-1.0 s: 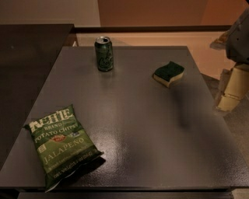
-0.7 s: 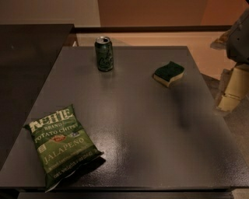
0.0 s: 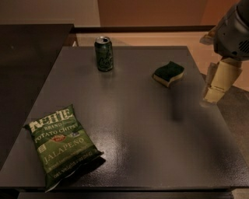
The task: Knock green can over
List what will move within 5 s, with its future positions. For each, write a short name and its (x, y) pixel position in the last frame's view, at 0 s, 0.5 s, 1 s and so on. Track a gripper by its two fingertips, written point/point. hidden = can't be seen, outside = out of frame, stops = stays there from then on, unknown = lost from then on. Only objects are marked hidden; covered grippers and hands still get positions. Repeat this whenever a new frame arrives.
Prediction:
robot gripper: (206, 105)/(202, 41) (186, 96)/(185, 38) (168, 88)/(172, 36) (151, 80)/(160, 34) (136, 74)/(148, 33) (121, 68)/(137, 32) (109, 65)/(126, 32) (102, 63)/(121, 33) (97, 63)/(118, 34) (95, 63)/(115, 36) (93, 62)/(113, 38)

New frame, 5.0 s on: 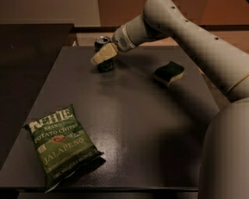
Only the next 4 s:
green soda can: (104, 54) (107, 52) (110, 51) (116, 50) (121, 55) (122, 67) (123, 76) (124, 79) (125, 80)
robot gripper: (93, 62)/(113, 38) (97, 59)/(111, 42) (102, 55)/(109, 46) (109, 55)/(115, 46) (114, 63)/(119, 52) (119, 77)/(122, 65) (122, 87)/(124, 73) (124, 91)/(125, 77) (125, 93)/(126, 78)

